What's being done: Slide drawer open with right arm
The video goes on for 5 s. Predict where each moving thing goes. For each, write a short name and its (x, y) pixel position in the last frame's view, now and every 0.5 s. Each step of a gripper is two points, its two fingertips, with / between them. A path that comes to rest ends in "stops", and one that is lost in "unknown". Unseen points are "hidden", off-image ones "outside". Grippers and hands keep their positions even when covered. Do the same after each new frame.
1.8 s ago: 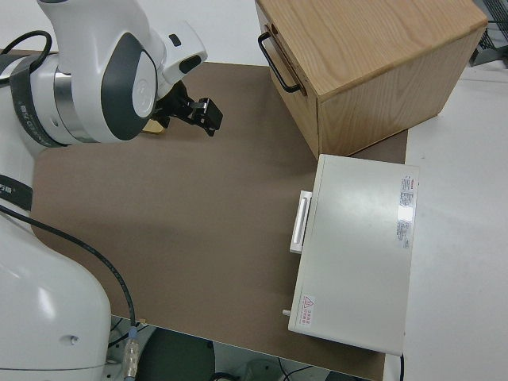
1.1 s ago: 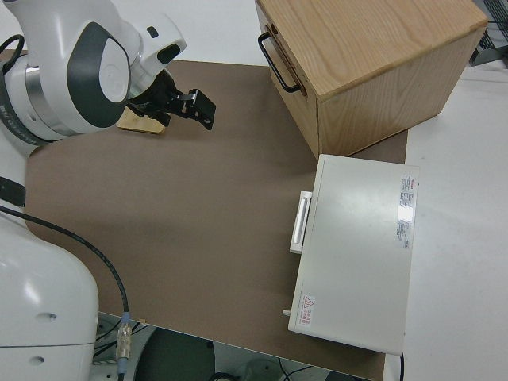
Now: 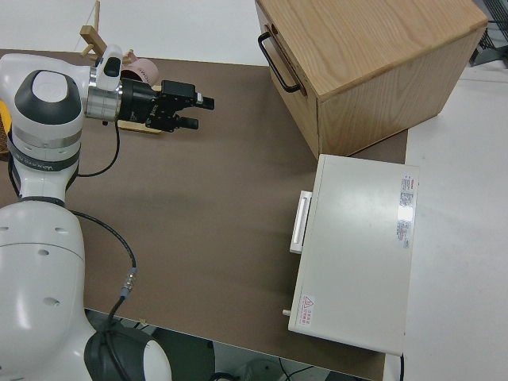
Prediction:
wooden drawer with black handle: (340, 42) (340, 42) (340, 42) (340, 42) (340, 42) (340, 42) (340, 42) (334, 45) (317, 53) (300, 61) (277, 71)
small green carton: hidden hidden hidden hidden hidden hidden hidden hidden hidden (283, 86) (264, 95)
robot's right gripper: (215, 106)/(200, 125) (214, 91)/(212, 114) (229, 71)/(232, 97) (243, 54)/(247, 84) (261, 48)/(264, 79) (271, 43)/(274, 71) (279, 43)/(281, 62) (281, 52)/(281, 59) (270, 57)/(271, 64) (238, 73)/(239, 79) (213, 86)/(215, 92)

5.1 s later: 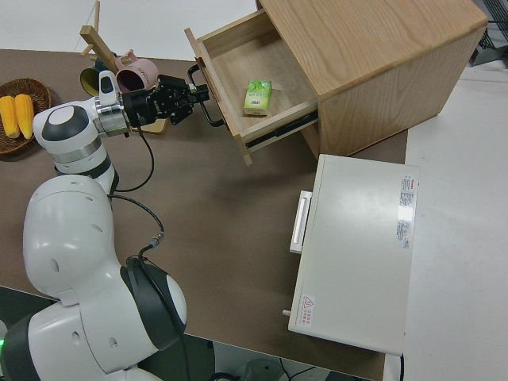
wooden drawer with black handle: (271, 74) (246, 86) (236, 91) stops
small green carton: (258, 98) (233, 110) (224, 115) stops
robot's right gripper: (208, 88)/(209, 94) (183, 102)/(184, 108) (169, 109)/(170, 115) (169, 109)/(170, 115) (159, 100)/(165, 123) (145, 104)/(153, 132) (138, 112)/(144, 139) (145, 112)/(140, 137) (152, 134)/(130, 148) (189, 137)/(151, 139) (219, 143)/(176, 139)

